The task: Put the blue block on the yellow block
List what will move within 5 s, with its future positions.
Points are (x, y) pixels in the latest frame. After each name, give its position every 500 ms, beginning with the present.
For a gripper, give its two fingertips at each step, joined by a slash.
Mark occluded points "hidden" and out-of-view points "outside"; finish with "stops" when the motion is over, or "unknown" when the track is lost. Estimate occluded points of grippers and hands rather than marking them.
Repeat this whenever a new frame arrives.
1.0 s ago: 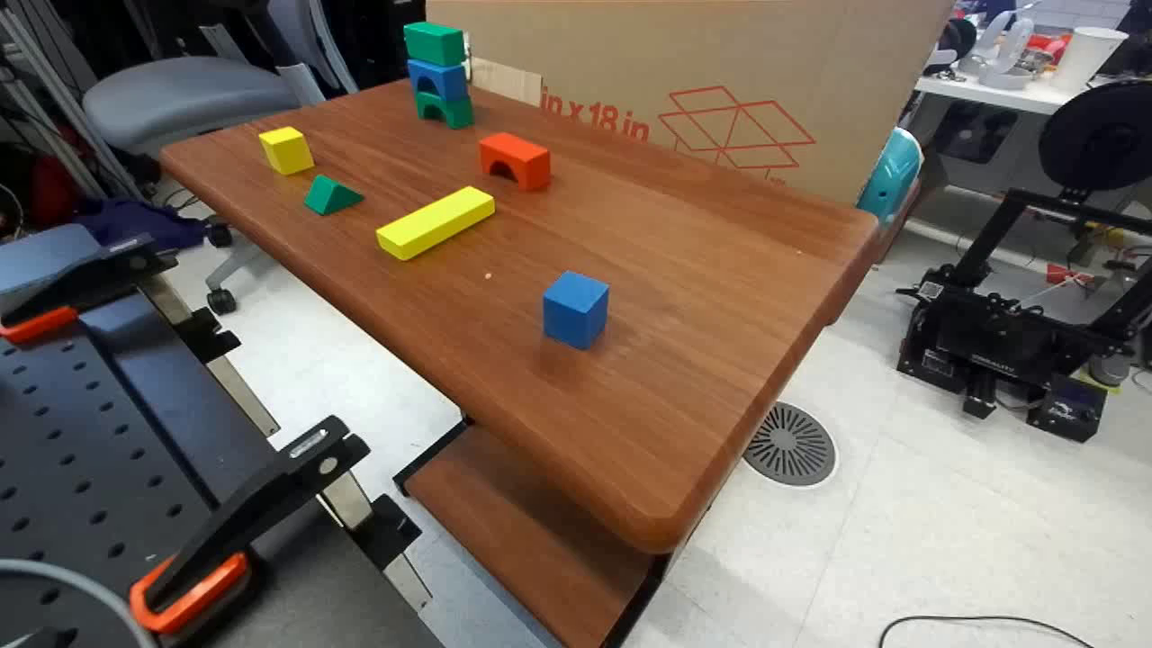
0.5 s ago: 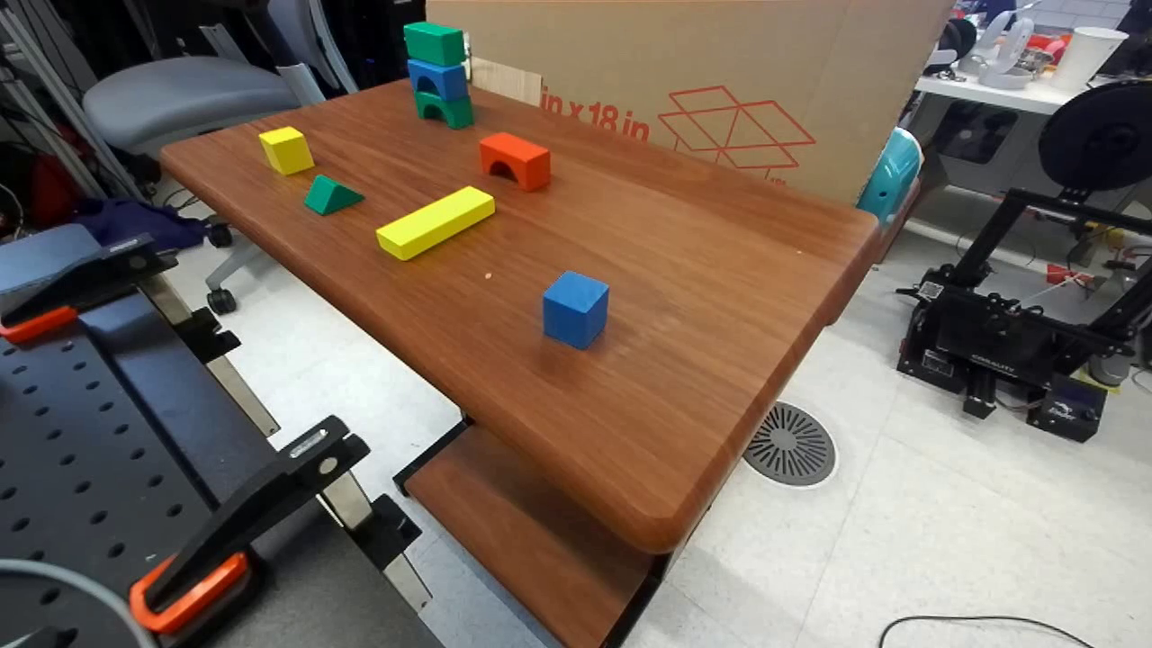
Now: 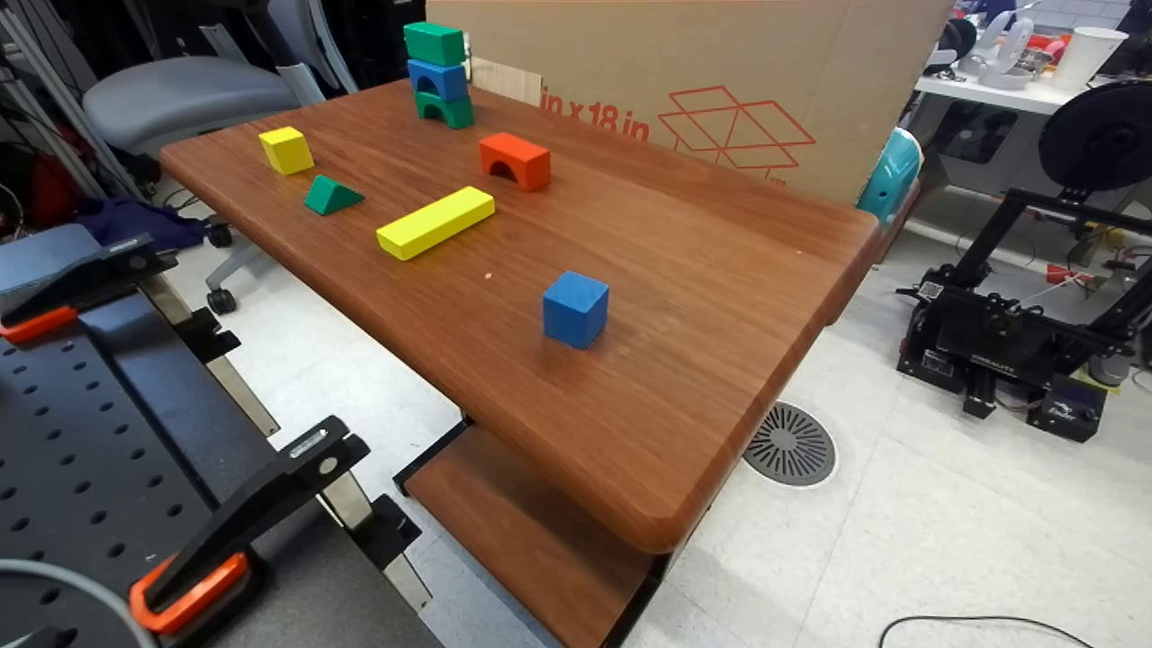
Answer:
blue cube: (576, 310) (576, 310) (576, 310) (576, 310) (576, 310) (576, 310) (575, 310) (562, 289) (526, 221) (490, 154) (468, 122)
gripper: outside outside outside (661, 58)/(497, 36) (647, 227)/(513, 185) (636, 292)/(512, 244) (636, 333)/(520, 284) (602, 348)/(551, 325) (568, 289)/(530, 274) (491, 178)/(462, 162) (474, 153)/(450, 139)

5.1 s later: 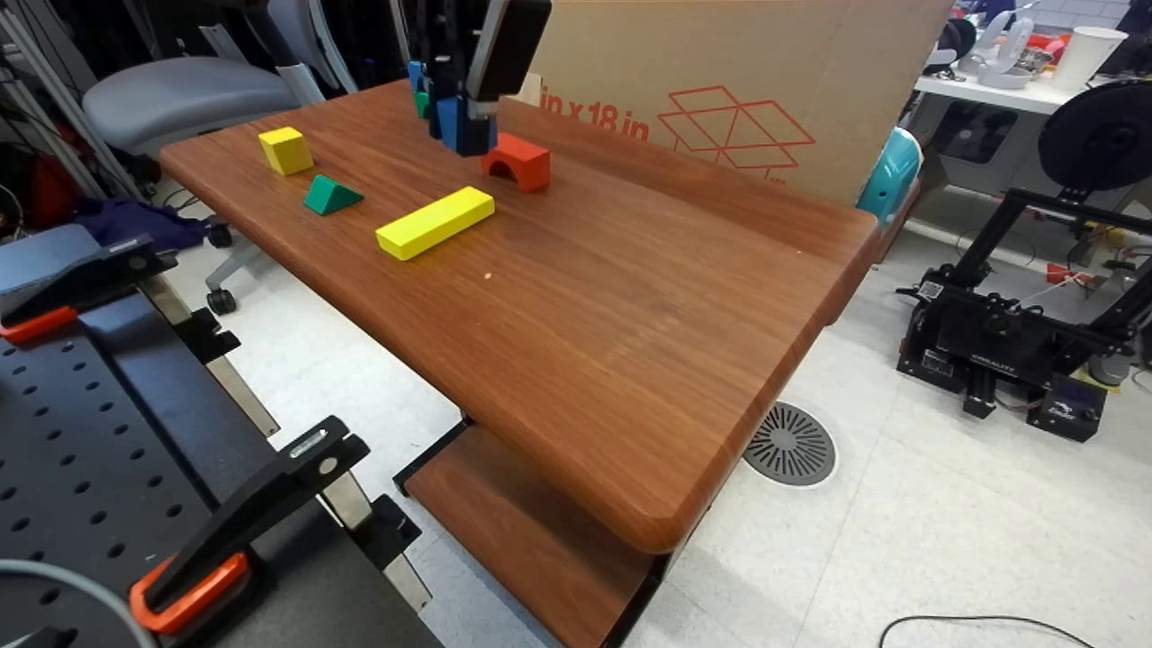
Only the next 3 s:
blue cube: (466, 122) (466, 146) (463, 171) (466, 176) stops
gripper: (472, 155)/(448, 141) (470, 176)/(448, 162) (467, 198)/(446, 185) (469, 202)/(448, 189) (481, 210)/(449, 191) (491, 215)/(430, 182) (434, 172)/(372, 137)

